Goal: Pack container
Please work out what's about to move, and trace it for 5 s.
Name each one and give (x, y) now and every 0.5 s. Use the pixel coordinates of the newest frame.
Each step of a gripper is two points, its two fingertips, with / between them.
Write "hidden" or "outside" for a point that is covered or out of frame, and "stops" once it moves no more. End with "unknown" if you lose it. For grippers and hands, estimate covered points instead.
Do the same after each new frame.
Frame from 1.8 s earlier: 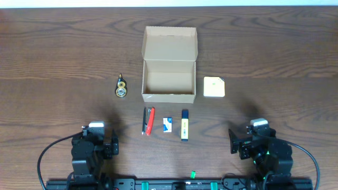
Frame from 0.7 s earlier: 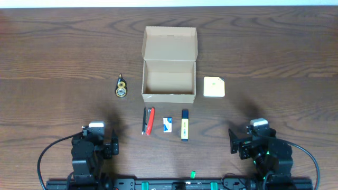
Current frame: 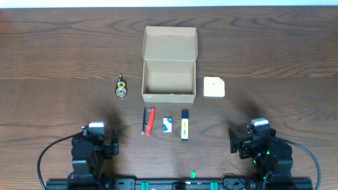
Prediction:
robot's right gripper: (230, 129)/(256, 124) (236, 104)/(265, 101) (230, 67)/(256, 69) (212, 70)/(237, 73) (209, 71)/(234, 74) (207, 77)/(231, 80) (205, 85)/(229, 86) (205, 85)/(228, 85) (204, 85)/(227, 86) (210, 78)/(219, 78) (212, 82)/(220, 83)

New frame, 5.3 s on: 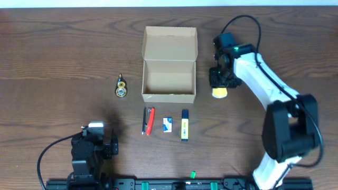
yellow sticky note pad: (219, 88) (208, 76) (183, 70) (179, 75) (179, 79) (178, 82) stops
robot's right gripper: (215, 84)/(224, 84) (198, 76)/(208, 75) (177, 66)/(188, 64) (173, 76)/(183, 74) (169, 77)/(186, 73) (167, 77)/(189, 73) (162, 71)/(185, 66) (178, 82)/(205, 78) (188, 118)/(217, 115) (187, 133)/(213, 133) (183, 126)/(207, 134)

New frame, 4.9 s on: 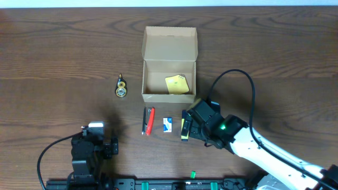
yellow highlighter with dark blue cap: (185, 126) (185, 126) (185, 126) (185, 126) (186, 126) (186, 126) (185, 128) (188, 137) hidden hidden hidden
robot's right gripper: (184, 127)/(208, 134) (178, 131)/(201, 140) (175, 125)/(196, 136) (178, 126)/(193, 134) (183, 131)/(198, 139) (184, 130)/(193, 135) (192, 137)/(196, 139) (189, 140)/(194, 142) (180, 98)/(185, 99) (178, 82)/(183, 83) (180, 84)/(186, 84)

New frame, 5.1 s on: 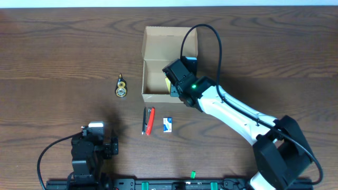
robot's right gripper: (179, 83)/(187, 84) (174, 76)/(185, 76) (162, 90)/(188, 87) (170, 120)/(197, 118) (166, 131)/(190, 129) (164, 125)/(187, 131) (161, 125)/(182, 133) (160, 122)/(181, 131) (161, 122)/(180, 131) (160, 121)/(180, 130) (163, 123)/(179, 130)

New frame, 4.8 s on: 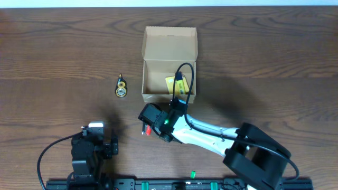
robot's right gripper: (160, 122)/(180, 130) (167, 125)/(177, 129) (169, 126)/(177, 130) (171, 135)/(178, 138) (173, 139)/(178, 141) (171, 132)/(177, 134) (166, 99)/(172, 100) (184, 74)/(190, 75) (182, 84)/(187, 84) (176, 85)/(189, 85) (165, 71)/(184, 69)

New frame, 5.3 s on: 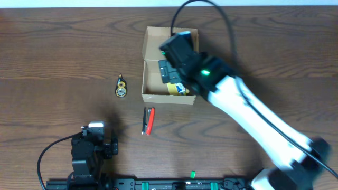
robot's left gripper: (85, 131)/(112, 131) (85, 131)/(112, 131) (85, 131)/(112, 131) (85, 131)/(112, 131) (85, 131)/(112, 131) (85, 131)/(112, 131) (85, 131)/(112, 131) (85, 131)/(112, 130) (80, 126)/(107, 122) (78, 96)/(106, 93) (88, 87)/(114, 83)
robot's right gripper: (167, 66)/(197, 60) (200, 97)/(232, 86) (232, 127)/(265, 118) (227, 118)/(259, 109) (239, 124)/(268, 123) (238, 126)/(265, 126) stops

